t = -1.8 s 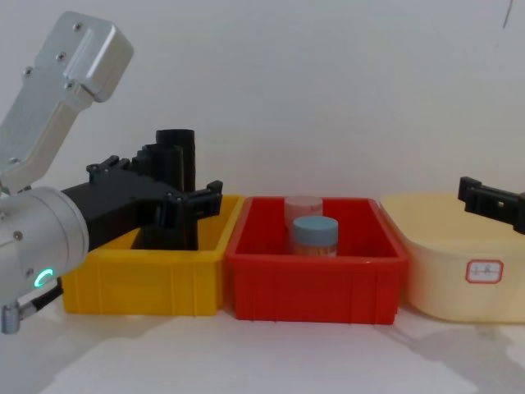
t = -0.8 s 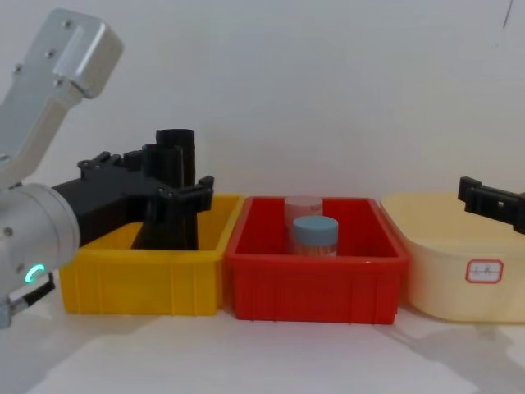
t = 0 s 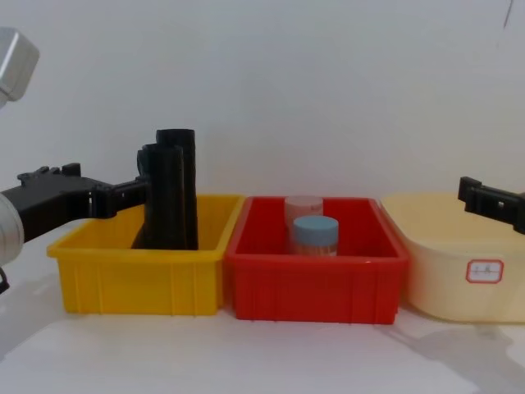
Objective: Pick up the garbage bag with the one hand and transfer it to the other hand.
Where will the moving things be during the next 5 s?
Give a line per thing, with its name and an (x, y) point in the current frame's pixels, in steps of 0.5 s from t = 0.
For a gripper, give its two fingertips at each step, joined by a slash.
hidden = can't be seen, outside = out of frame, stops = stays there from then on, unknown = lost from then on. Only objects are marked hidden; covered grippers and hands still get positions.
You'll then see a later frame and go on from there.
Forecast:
black garbage bag roll: (163, 218) (163, 218) (163, 218) (165, 215) (174, 200) (183, 185) (210, 138) (263, 91) (309, 87) (315, 100) (312, 106)
left gripper: (146, 189)/(73, 173) (161, 190)/(95, 175) (176, 189)/(115, 175) (183, 179)/(126, 168) (186, 160)/(143, 151) (188, 142)/(160, 135) (212, 92)/(190, 88) (265, 35)/(243, 33) (316, 19)/(293, 20) (326, 36)/(302, 36) (324, 43)/(300, 42)
right gripper: (463, 190)/(523, 176) (463, 190)/(523, 176) (463, 190)/(523, 176) (463, 190)/(523, 176) (463, 190)/(523, 176) (463, 190)/(523, 176) (463, 190)/(523, 176) (463, 190)/(523, 176) (463, 190)/(523, 176) (459, 189)/(523, 175) (424, 184)/(496, 166)

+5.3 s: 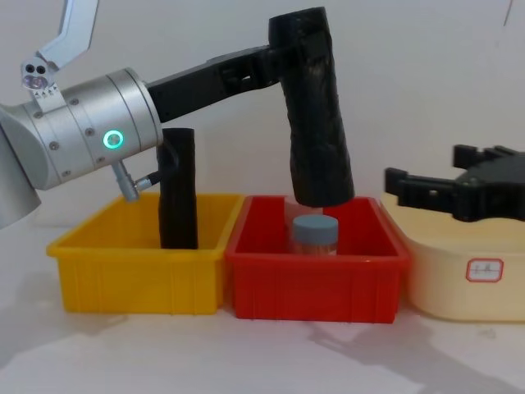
black garbage bag roll: (311, 108) (311, 108) (311, 108) (311, 108) (312, 107) (319, 106) (332, 100) (374, 88) (419, 83) hidden (523, 234)
left gripper: (323, 45)/(299, 44) (323, 45)/(299, 44) (323, 45)/(299, 44) (323, 45)/(299, 44) (324, 45)/(298, 45) (330, 43)/(288, 48) (335, 42)/(282, 49) (336, 42)/(281, 49) (336, 42)/(281, 49) (336, 42)/(281, 49) (306, 45)/(251, 52)
right gripper: (390, 181)/(458, 157) (346, 180)/(405, 150) (322, 171)/(379, 139) (297, 166)/(350, 135) (285, 163)/(327, 139) (297, 163)/(325, 145) (312, 158)/(332, 144) (353, 146)/(372, 134) (396, 140)/(416, 130) outside outside

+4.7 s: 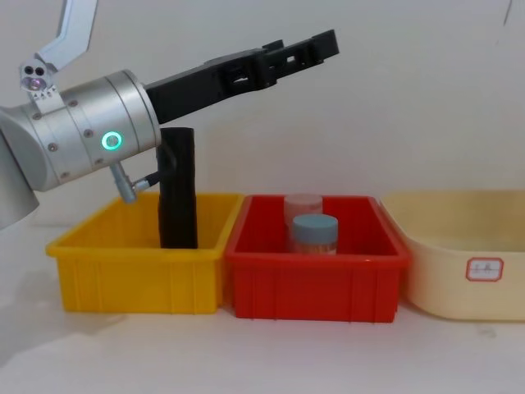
toothpick jar with blue lid: (315, 253) (315, 253) (315, 253) (315, 253) (315, 253) (315, 253) (315, 253) (315, 253) (316, 250) (324, 234) (331, 219)
left gripper: (333, 43)/(279, 50) (289, 46)/(233, 53) (217, 65)/(159, 68) (167, 94)/(106, 95) (139, 111)/(78, 110) (133, 116)/(71, 114) stops
right gripper: outside outside (497, 130)/(523, 115) (402, 166)/(447, 143) (336, 190)/(386, 167) (309, 200)/(356, 179) (302, 210)/(346, 188) (300, 222)/(343, 200) (300, 228)/(341, 209) (308, 213)/(340, 197) (315, 198)/(338, 185)

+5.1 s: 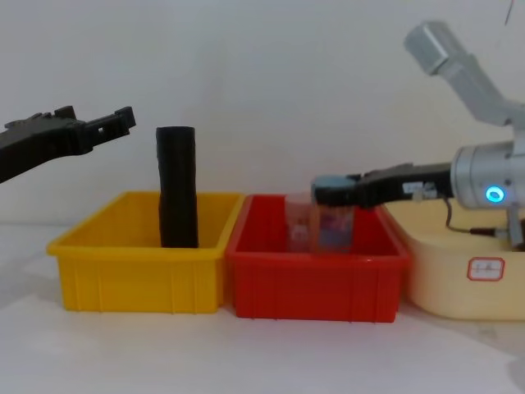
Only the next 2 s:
toothpick jar with blue lid: (332, 216) (401, 151) (469, 179) (481, 248) (485, 250)
right gripper: (317, 195)/(338, 183) (386, 132)/(409, 119) (454, 160)/(477, 148) (469, 191)/(517, 176) (465, 142)/(515, 125)

